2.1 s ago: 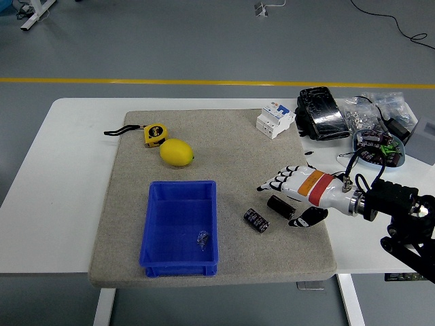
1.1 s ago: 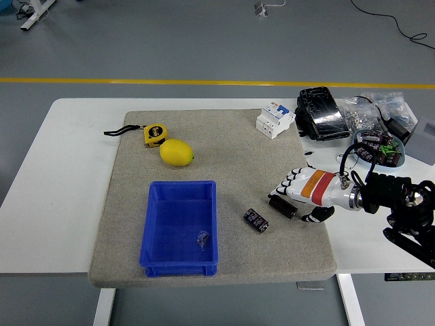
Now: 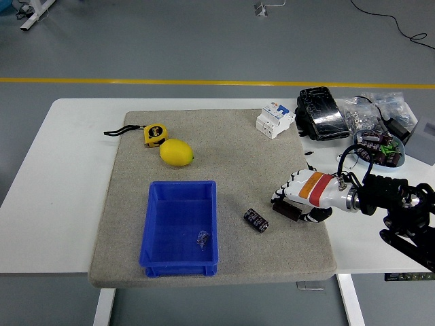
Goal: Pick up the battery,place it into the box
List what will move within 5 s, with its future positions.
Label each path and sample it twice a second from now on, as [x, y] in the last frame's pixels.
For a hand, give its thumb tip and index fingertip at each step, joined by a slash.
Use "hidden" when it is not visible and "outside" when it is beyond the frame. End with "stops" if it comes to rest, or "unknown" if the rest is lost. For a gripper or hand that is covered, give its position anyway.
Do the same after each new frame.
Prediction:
long black cylindrical battery: [287, 210] [290, 204] [285, 190] [242, 160] [196, 175] [185, 203] [176, 232] stops
white five-fingered robot hand: [301, 217]/[272, 202] [304, 211]/[275, 197] [299, 198]/[270, 182] [256, 168]/[226, 149] [212, 183]/[179, 165] [203, 214]/[169, 194] [205, 215]/[163, 181] [245, 201]/[207, 167] [262, 222]/[229, 191] [267, 234]/[235, 204] [266, 236]/[239, 210]

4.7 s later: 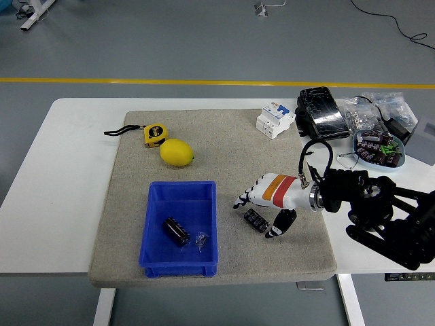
short black cylindrical battery: [256, 220] [256, 220] [258, 220] [247, 194] [216, 187] [192, 189] [190, 229] [191, 224] [191, 221] [187, 223] [187, 223]
white five-fingered robot hand: [266, 236]/[235, 207] [266, 235]/[242, 211] [269, 230]/[246, 213] [258, 205]/[237, 186] [228, 197]/[204, 179] [205, 191]/[176, 169] [207, 179]/[159, 142] [269, 82]/[285, 53] [339, 21]/[372, 5] [388, 49]/[390, 42] [379, 94]/[372, 100]

